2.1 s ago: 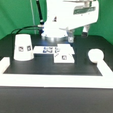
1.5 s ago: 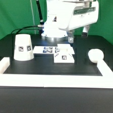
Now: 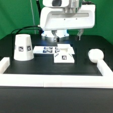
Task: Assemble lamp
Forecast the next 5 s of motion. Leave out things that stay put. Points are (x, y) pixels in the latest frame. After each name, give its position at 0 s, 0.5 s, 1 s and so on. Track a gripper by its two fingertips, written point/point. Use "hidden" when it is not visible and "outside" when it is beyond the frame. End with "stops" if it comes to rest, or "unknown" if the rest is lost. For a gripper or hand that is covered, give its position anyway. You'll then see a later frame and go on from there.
white lamp base: (64, 55) (64, 55) (64, 55) (64, 55) (64, 55) (64, 55) (64, 55) (68, 58) (73, 61) (78, 65) (82, 68)
gripper: (58, 42)/(75, 41) (58, 43)/(76, 43) (57, 45)/(74, 45) (56, 46)/(73, 46) (56, 49)/(72, 48) (56, 49)/(70, 48) (57, 49)/(70, 48) (61, 51)/(74, 50) (69, 55)/(83, 55) (72, 60)/(88, 59) (73, 61)/(88, 60)

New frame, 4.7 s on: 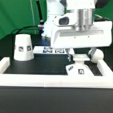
white lamp base: (80, 67) (84, 68) (89, 69) (92, 70) stops
gripper: (73, 61)/(88, 60) (73, 61)/(88, 60) (81, 63)/(97, 62) (85, 65)/(102, 64) (84, 65)/(103, 64) (80, 61)/(100, 59) (79, 54)/(99, 53) (82, 55)/(101, 54) (91, 53)/(110, 52) (92, 54)/(110, 52) (89, 55)/(106, 54)

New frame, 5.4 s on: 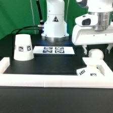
white lamp bulb: (96, 56) (96, 56) (96, 56) (96, 56) (96, 56) (95, 56) (94, 53) (93, 46) (92, 43) (91, 41) (91, 42)
gripper: (89, 55)/(106, 54) (88, 53)/(105, 52) (88, 52)/(104, 52) (89, 55)/(105, 55) (86, 57)/(102, 57) (88, 57)/(101, 57) (87, 56)/(100, 56) (84, 45)/(98, 43) (85, 45)/(100, 43) (82, 42)/(97, 41) (84, 42)/(99, 41)

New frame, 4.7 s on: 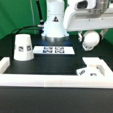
white lamp bulb: (91, 40) (92, 44) (91, 39) (91, 39) (91, 36) (95, 30) (95, 32) (95, 37) (95, 40) (95, 43) (94, 45)
gripper: (83, 41)/(98, 39) (84, 43)/(99, 42) (83, 40)/(97, 39) (84, 36)/(99, 36) (84, 32)/(98, 31) (88, 27)/(103, 27) (87, 28)/(102, 28) (87, 33)/(103, 33) (88, 35)/(103, 35) (87, 39)/(103, 39) (87, 41)/(102, 41)

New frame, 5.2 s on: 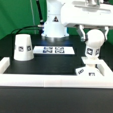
white lamp bulb: (94, 45) (93, 45) (91, 45) (90, 45) (92, 45) (94, 45) (93, 45) (93, 45) (94, 45) (95, 45) (93, 45)
gripper: (87, 41)/(102, 41) (85, 40)/(103, 41) (83, 35)/(102, 36) (80, 36)/(99, 37) (84, 39)/(102, 38) (86, 41)/(104, 37) (85, 41)/(103, 38) (86, 42)/(101, 40) (86, 42)/(101, 40) (85, 41)/(104, 41) (85, 41)/(103, 42)

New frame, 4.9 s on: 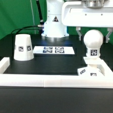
gripper: (85, 41)/(103, 42) (87, 40)/(103, 43) (85, 40)/(107, 42) (83, 43)/(105, 42) (83, 44)/(104, 41) (85, 44)/(102, 40) (86, 44)/(100, 41) (85, 42)/(104, 41) (85, 41)/(103, 43) (89, 41)/(103, 44) (89, 41)/(103, 44)

